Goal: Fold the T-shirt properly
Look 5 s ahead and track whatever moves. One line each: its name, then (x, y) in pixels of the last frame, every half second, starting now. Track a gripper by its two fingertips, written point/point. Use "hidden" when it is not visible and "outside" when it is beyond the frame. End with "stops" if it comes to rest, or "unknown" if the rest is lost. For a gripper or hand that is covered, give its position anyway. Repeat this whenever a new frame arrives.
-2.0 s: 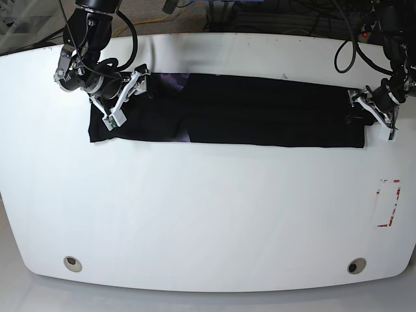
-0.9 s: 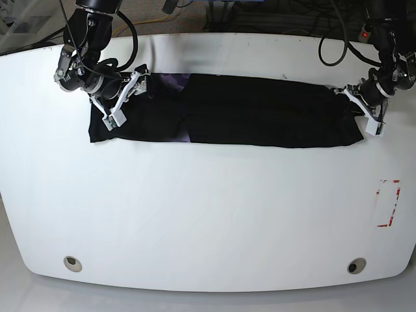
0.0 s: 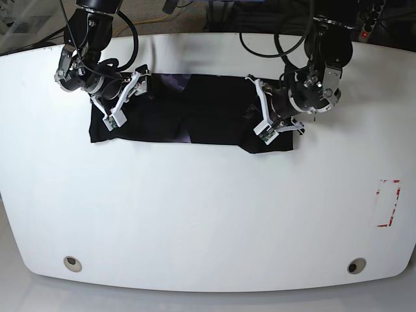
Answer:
black printed T-shirt: (192, 111) (192, 111) (192, 111) (192, 111) (192, 111) (192, 111) (192, 111) (189, 109) (186, 107) (182, 106) (177, 110)
robot's left gripper: (251, 126)/(247, 122) (224, 142)/(207, 119) (289, 146)/(268, 129) (295, 139)/(273, 123) (338, 153)/(314, 142) (353, 146)/(329, 136) (352, 145)/(328, 135) (343, 146)/(320, 135) (310, 145)/(288, 130) (275, 123)/(263, 113) (269, 111)/(268, 111)
robot's right gripper: (156, 96)/(134, 103) (156, 96)/(134, 104) (126, 118)/(100, 123) (143, 108)/(118, 116) (209, 95)/(187, 108) (233, 92)/(213, 107) (224, 101)/(223, 102) (204, 85)/(203, 86) (192, 100)/(168, 118) (97, 114)/(77, 113) (99, 120)/(81, 117)

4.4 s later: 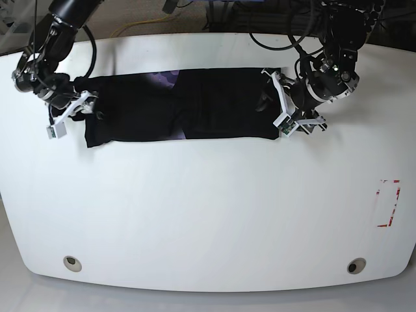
black printed T-shirt: (183, 105) (178, 109) (172, 112) (164, 117) (153, 122) (157, 123) (162, 121) stops
robot's left gripper: (276, 131)/(257, 113) (269, 110)/(268, 110) (271, 123)/(271, 123) (229, 125)/(229, 125) (186, 120)/(186, 120) (186, 121)/(186, 121) (203, 142)/(203, 141) (291, 148)/(290, 148) (298, 151)/(298, 150) (264, 161)/(264, 161) (186, 138)/(186, 138)
robot's right gripper: (111, 119)/(88, 121) (91, 117)/(73, 113) (121, 123)/(109, 121) (83, 140)/(81, 140) (96, 148)/(94, 149) (156, 139)/(154, 140) (181, 135)/(155, 148) (174, 134)/(147, 149) (193, 120)/(168, 137) (181, 144)/(154, 160) (122, 169)/(116, 171)

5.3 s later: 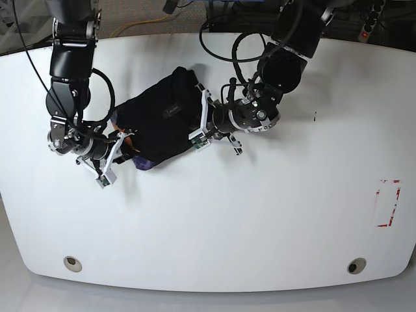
black printed T-shirt: (162, 118) (196, 129) (228, 136) (255, 124) (283, 113) (291, 116) (295, 123) (355, 129) (401, 130) (407, 125) (411, 122)
robot's left gripper: (193, 134)/(193, 134) (257, 180)/(257, 180) (272, 175)/(272, 175) (274, 166)/(254, 156) (305, 148)/(284, 146) (304, 134)/(281, 138) (301, 121)/(279, 123) (364, 139)/(345, 132) outside/(405, 120) outside (389, 180)/(367, 172)
robot's right gripper: (131, 158)/(126, 160) (136, 158)/(130, 162) (184, 165)/(179, 169) (220, 125)/(216, 130) (239, 134)/(234, 139) (212, 141)/(207, 146) (210, 143)/(205, 147) (210, 144)/(205, 148) (211, 138)/(206, 142) (211, 135)/(206, 139) (192, 170)/(186, 173)

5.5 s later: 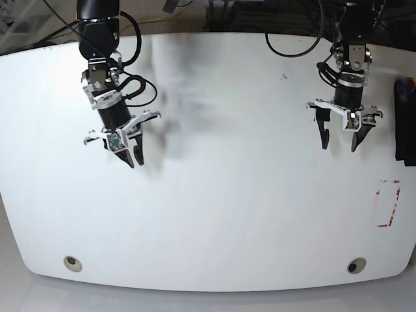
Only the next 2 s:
robot's left gripper: (352, 147)/(328, 145) (335, 77)/(310, 75) (331, 16)/(306, 13) outside outside
robot's right gripper: (138, 162)/(131, 164) (130, 98)/(124, 99) (140, 27)/(134, 28) outside outside

